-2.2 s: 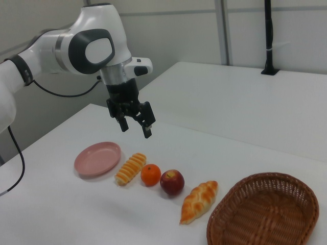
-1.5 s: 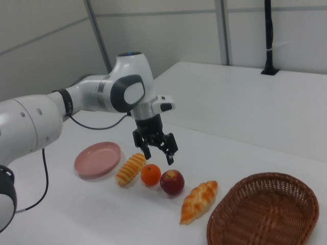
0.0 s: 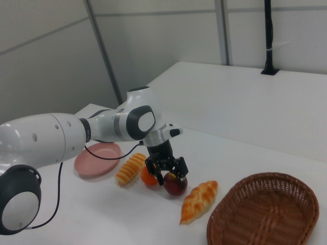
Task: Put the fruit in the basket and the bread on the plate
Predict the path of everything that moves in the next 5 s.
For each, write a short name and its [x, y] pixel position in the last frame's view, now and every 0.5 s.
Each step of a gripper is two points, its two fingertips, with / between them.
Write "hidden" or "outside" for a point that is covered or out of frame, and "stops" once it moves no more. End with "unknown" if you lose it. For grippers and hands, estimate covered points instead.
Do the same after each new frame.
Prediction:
red apple: [175, 183] [201, 174] [227, 165] [264, 208] [268, 212] stops
braided golden bread: [199, 202] [199, 202] [199, 202] [199, 202] [199, 202] [199, 202] [199, 202] [199, 202] [199, 202] [189, 190] [177, 175]
gripper: [183, 187]/[164, 185] [188, 182]/[170, 180] [235, 173]/[214, 166] [272, 218]/[249, 208] [280, 218]/[254, 208] [261, 184]/[237, 173] [195, 174]/[175, 170] [200, 191]/[179, 188] [203, 196]/[186, 194] [203, 198]/[197, 197] [202, 187]/[199, 187]

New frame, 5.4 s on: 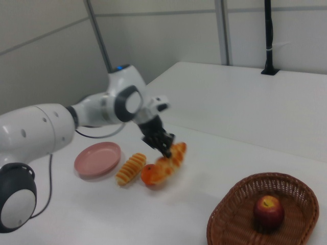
braided golden bread: [168, 164] [137, 156] [105, 149] [91, 148] [89, 153] [88, 156] [88, 156] [88, 156] [88, 156] hidden hidden
orange: [151, 175] [151, 175] [151, 175] [151, 175] [151, 175] [151, 175] [151, 175] [152, 174] [158, 172] [197, 179] [234, 191]
gripper: [172, 159]/[169, 158] [122, 128]/[120, 128] [95, 137]/[93, 137] [90, 147]/[85, 148] [99, 134]/[85, 136] [142, 146]/[123, 148] [155, 164]/[136, 166] [159, 173]/[140, 175] [163, 175]/[147, 177] [194, 163]/[178, 161] [249, 208]/[230, 198]

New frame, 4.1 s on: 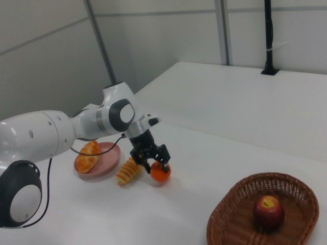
orange: [160, 171] [211, 182] [235, 195] [239, 209] [243, 222] stops
striped bread roll: [131, 169] [131, 169] [131, 169] [131, 169] [131, 169] [131, 169] [131, 169] [131, 169] [131, 169] [123, 162] [111, 153]
gripper: [167, 173]/[151, 174] [214, 171]/[197, 167] [252, 218]/[233, 207] [254, 222]/[230, 209] [240, 194]/[218, 182] [183, 161]/[162, 157] [144, 156]/[124, 155] [132, 172]/[113, 174] [131, 176]/[120, 177] [127, 174]/[123, 174] [119, 155]/[115, 155]

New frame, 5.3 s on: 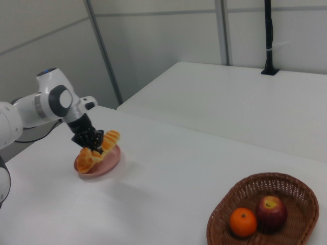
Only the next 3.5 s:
striped bread roll: [104, 146] [102, 157] [101, 163] stops
gripper: [101, 153]/[98, 154] [97, 158]/[92, 159] [101, 140]/[86, 143] [112, 133]/[93, 135] [142, 141]/[121, 135] [162, 154]/[140, 146] [168, 160]/[145, 150] [170, 162]/[147, 152]

